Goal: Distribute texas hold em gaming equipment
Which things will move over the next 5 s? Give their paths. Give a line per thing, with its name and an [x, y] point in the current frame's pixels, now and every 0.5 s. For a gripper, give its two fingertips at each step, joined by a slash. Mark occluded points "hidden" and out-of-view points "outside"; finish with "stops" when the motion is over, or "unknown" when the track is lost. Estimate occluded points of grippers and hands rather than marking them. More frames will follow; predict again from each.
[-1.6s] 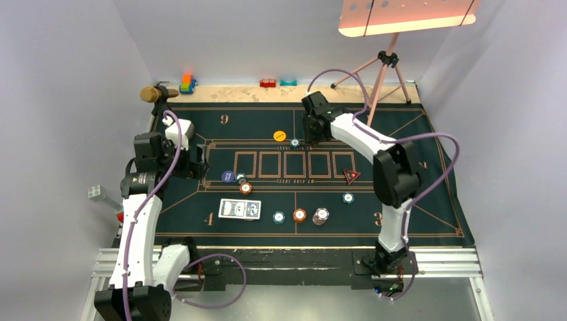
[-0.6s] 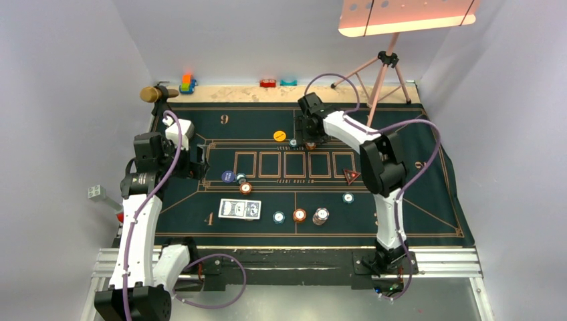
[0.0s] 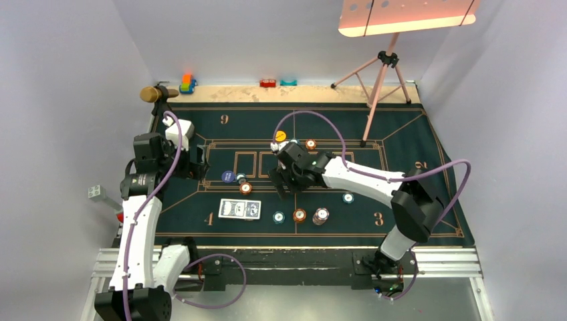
orange poker chip stack: [299, 215] [299, 215] [299, 215] [299, 215] hidden [359, 185] [359, 189] [359, 192] [359, 192] hidden hidden
robot's right gripper: [282, 195]/[302, 183] [286, 219]/[305, 206] [291, 220]/[304, 210] [295, 218]/[303, 212] [305, 189]/[314, 185] [353, 182]/[363, 184] [355, 188]/[364, 192] [351, 187]/[368, 195] [337, 173]/[360, 180] [310, 202]/[336, 200] [312, 212]/[333, 209]

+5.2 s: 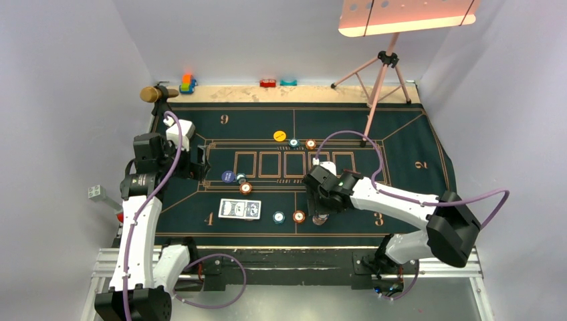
pink and white poker chip stack: [322, 214] [322, 214] [314, 206] [269, 177] [261, 175] [255, 173] stops
pink and white poker chip stack: [321, 216] [321, 216] [321, 216] [321, 216] [321, 216] [321, 216] [321, 216] [321, 216] [321, 216] [321, 216] [322, 205]
robot's right gripper: [313, 212]/[330, 210] [316, 213]/[326, 211] [307, 201]/[318, 199] [263, 175]/[272, 172] [250, 172]/[259, 170] [242, 172]/[259, 167] [262, 155]/[282, 150] [306, 205]/[330, 199] [308, 218]/[330, 213] [313, 216]/[323, 215] [313, 211]/[324, 210]

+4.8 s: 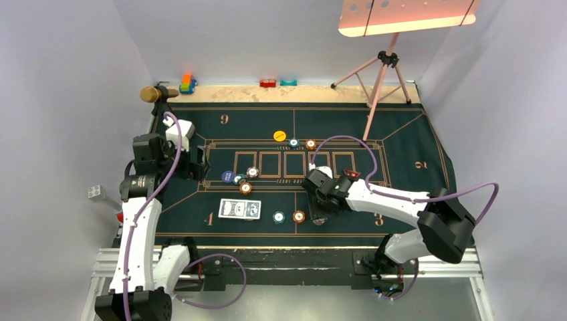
pink and white poker chip stack: [321, 216] [326, 180] [329, 155] [327, 148] [326, 143] hidden [326, 143] stops
pink and white poker chip stack: [319, 218] [319, 218] [319, 218] [319, 218] [319, 218] [319, 218] [319, 218] [319, 218] [320, 217] [338, 212] [350, 213]
robot's right gripper: [314, 217]/[324, 215] [318, 176]/[329, 176] [323, 150]/[333, 151] [322, 142]/[332, 143] [319, 138]/[336, 140] [303, 180]/[327, 177] [308, 216]/[331, 211] [310, 220]/[327, 217] [317, 217]/[327, 215] [337, 202]/[347, 204] [345, 211]/[356, 215]

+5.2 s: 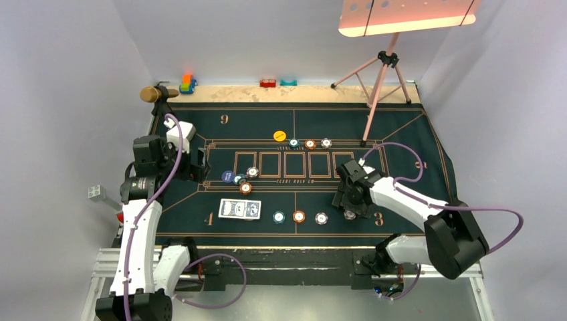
deck of playing cards: [239, 209] [239, 209] [239, 209] [239, 209] [239, 209] [239, 209] [239, 209] [241, 207] [244, 199] [248, 192] [249, 187]
robot's left gripper: [184, 159]/[209, 167] [203, 166]/[221, 184] [223, 197]/[224, 222] [229, 199]/[226, 223] [234, 194]/[230, 218] [236, 196]/[231, 220] [236, 196]/[231, 219] [236, 197]/[233, 220] [236, 198]/[234, 215] [241, 183]/[242, 203] [241, 179]/[244, 198]
robot's right gripper: [338, 207]/[358, 215] [333, 184]/[354, 190] [322, 165]/[343, 167] [316, 164]/[337, 166] [313, 165]/[333, 166] [312, 161]/[333, 162] [312, 162]/[333, 162] [314, 160]/[335, 160] [313, 161]/[332, 161] [283, 178]/[298, 178] [261, 185]/[273, 184]

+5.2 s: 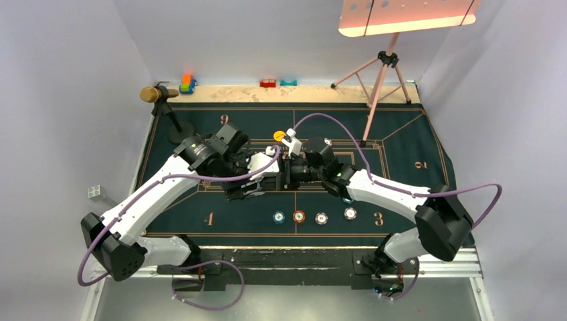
robot's left gripper: [241, 178]/[244, 197] [242, 178]/[245, 197] [242, 171]/[248, 197] [240, 165]/[246, 193] [247, 169]/[249, 196] [244, 169]/[247, 195] [241, 173]/[243, 195] [240, 175]/[243, 196] [237, 182]/[240, 203] stops
robot's right gripper: [257, 188]/[268, 188] [250, 184]/[257, 185] [250, 184]/[252, 185] [249, 183]/[251, 183] [247, 179]/[248, 179] [246, 179]/[247, 180] [245, 179]/[247, 180] [242, 181]/[248, 185] [251, 182]/[259, 185] stops

